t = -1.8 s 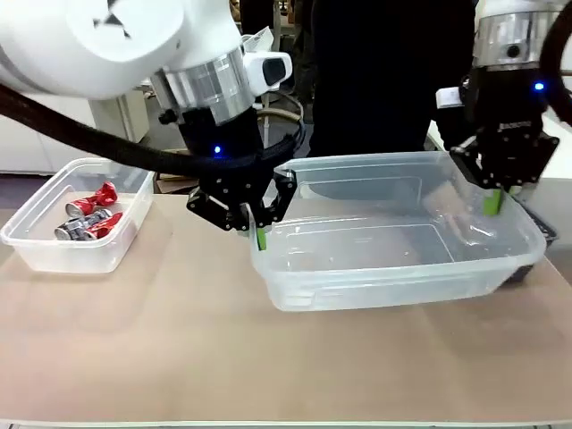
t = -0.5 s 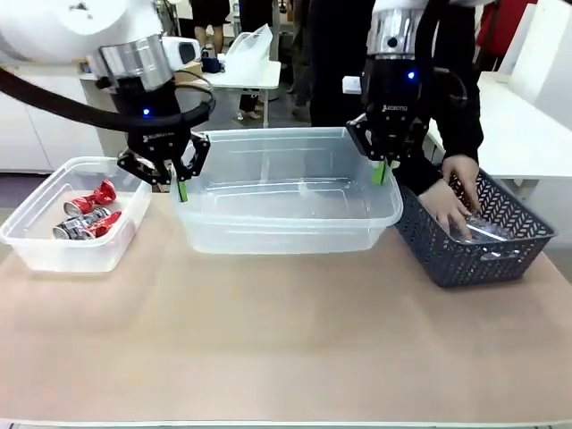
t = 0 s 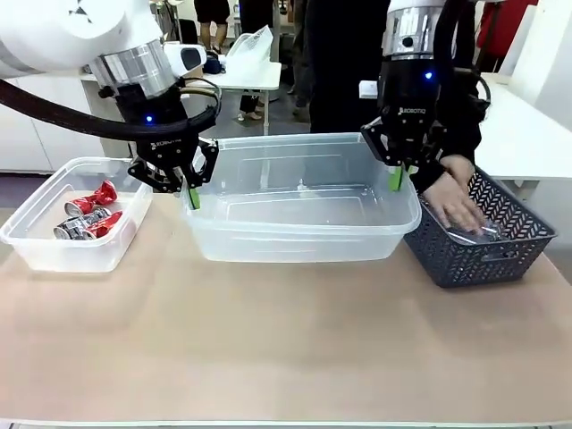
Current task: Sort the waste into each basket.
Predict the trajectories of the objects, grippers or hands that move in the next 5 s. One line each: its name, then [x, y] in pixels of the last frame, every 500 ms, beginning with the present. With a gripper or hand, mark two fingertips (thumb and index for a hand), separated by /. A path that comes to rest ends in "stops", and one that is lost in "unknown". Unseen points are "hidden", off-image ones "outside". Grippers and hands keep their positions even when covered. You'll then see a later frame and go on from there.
small plastic bottle with blue cap: [472, 225] [465, 223] [365, 126] [293, 104] [265, 193] [259, 231] [260, 242] stops
large clear plastic bottle: [465, 229] [465, 229] [461, 227] [463, 214] [474, 185] [351, 92] [297, 119] [293, 174] [284, 198] stops
clear plastic cup: hidden hidden hidden hidden hidden hidden hidden hidden [382, 132] [296, 107] [317, 160]
hand on the left: [481, 214]/[487, 229] [461, 212]/[446, 227] [376, 120]/[364, 138] [319, 75]/[309, 92] [305, 98]/[294, 113] [322, 62]/[309, 96] [301, 105]/[279, 122] [325, 118]/[314, 132] [330, 86]/[318, 112] [309, 94]/[286, 123] [298, 134]/[289, 154]
hand on the right: [446, 185]/[472, 209] [453, 195]/[490, 219] [446, 192]/[484, 215] [444, 183]/[476, 207] [451, 167]/[465, 192] [428, 124]/[438, 143] [429, 183]/[447, 203] [434, 186]/[452, 207] [408, 135]/[423, 154] [364, 109]/[382, 127] outside

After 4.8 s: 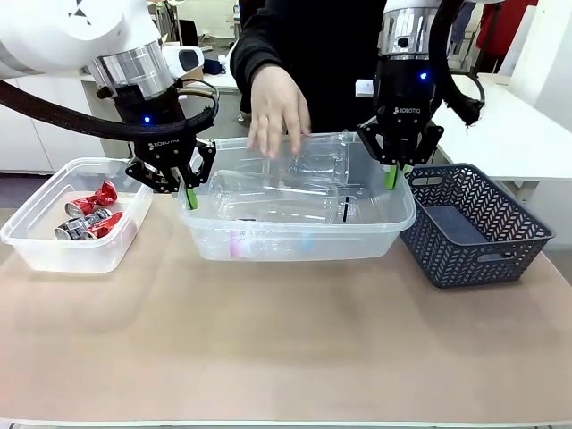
large clear plastic bin: [297, 198] [297, 198] [297, 198] [297, 198] [284, 157] [281, 151] [281, 153] [282, 153] [280, 157] [277, 162] [276, 164]
small plastic bottle with blue cap: [260, 242] [260, 242] [260, 242] [260, 242] [251, 193] [253, 183] [254, 185] [255, 185] [253, 188] [251, 193] [250, 195]
large clear plastic bottle: [282, 199] [282, 199] [282, 199] [282, 199] [272, 155] [271, 148] [271, 150] [272, 151] [271, 154] [270, 158] [269, 160]
clear plastic cup: [316, 160] [317, 161] [318, 162] [319, 164] [321, 139] [318, 137] [318, 139] [319, 141] [318, 147] [315, 153] [314, 156]
hand on the left: [308, 134]/[296, 154] [282, 134]/[279, 155] [255, 134]/[262, 157] [229, 134]/[246, 158] [222, 113]/[236, 146] [221, 112]/[234, 143] [222, 113]/[235, 144] [223, 114]/[235, 144] [223, 115]/[235, 148] [222, 117]/[234, 153] [221, 118]/[233, 155]
hand on the right: outside outside outside [362, 125]/[355, 177] [354, 119]/[338, 160] [346, 118]/[332, 155] [345, 119]/[332, 155] [345, 119]/[333, 156] [344, 119]/[332, 159] [343, 119]/[330, 163] [342, 120]/[330, 165]
robot's left gripper: [195, 207]/[193, 207] [195, 207]/[193, 207] [195, 207]/[193, 207] [195, 207]/[193, 207] [195, 152]/[193, 153] [200, 156]/[198, 157] [202, 154]/[200, 154] [202, 154]/[200, 155] [218, 148]/[184, 156] [213, 148]/[177, 156] [217, 145]/[172, 156]
robot's right gripper: [392, 189]/[389, 189] [392, 189]/[389, 189] [392, 189]/[389, 189] [392, 189]/[389, 189] [374, 152]/[371, 152] [360, 148]/[357, 148] [361, 148]/[358, 148] [361, 148]/[358, 148] [375, 146]/[343, 143] [382, 136]/[348, 131] [384, 143]/[342, 137]

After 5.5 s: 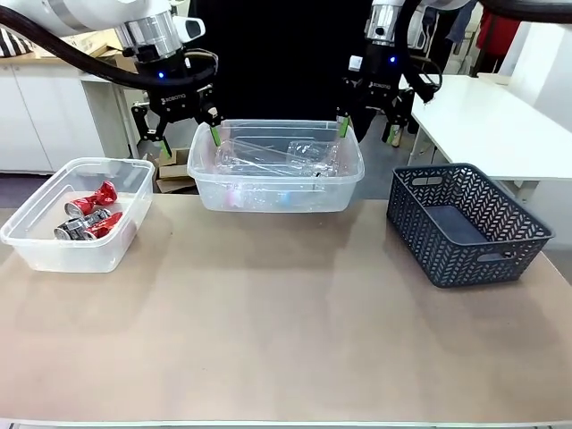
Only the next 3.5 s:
large clear plastic bin: [275, 166] [273, 167] [270, 164] [258, 139] [191, 201] [183, 216] stops
small plastic bottle with blue cap: [249, 197] [247, 197] [244, 190] [231, 146] [182, 191] [177, 205] stops
large clear plastic bottle: [268, 163] [266, 163] [264, 161] [256, 137] [201, 198] [194, 211] stops
clear plastic cup: [313, 158] [312, 160] [308, 160] [290, 147] [215, 202] [206, 223] stops
hand on the left: [220, 120]/[232, 156] [219, 120]/[231, 157] [219, 119]/[226, 152] [214, 99]/[200, 114] [207, 148]/[194, 161] [210, 158]/[200, 168] outside outside
hand on the right: [341, 122]/[329, 167] [340, 122]/[328, 168] [336, 124]/[323, 170] [330, 116]/[308, 166] [289, 166]/[285, 185] [328, 168]/[324, 177] [347, 180]/[347, 189] [363, 189]/[366, 199]
robot's left gripper: [218, 146]/[173, 157] [218, 146]/[173, 156] [203, 127]/[156, 144] [127, 104]/[111, 157] [73, 106]/[87, 170] [77, 91]/[90, 158] stops
robot's right gripper: [384, 144]/[343, 137] [384, 143]/[343, 137] [409, 122]/[365, 108] [473, 146]/[451, 85] [499, 172]/[500, 107] [488, 166]/[485, 100] stops

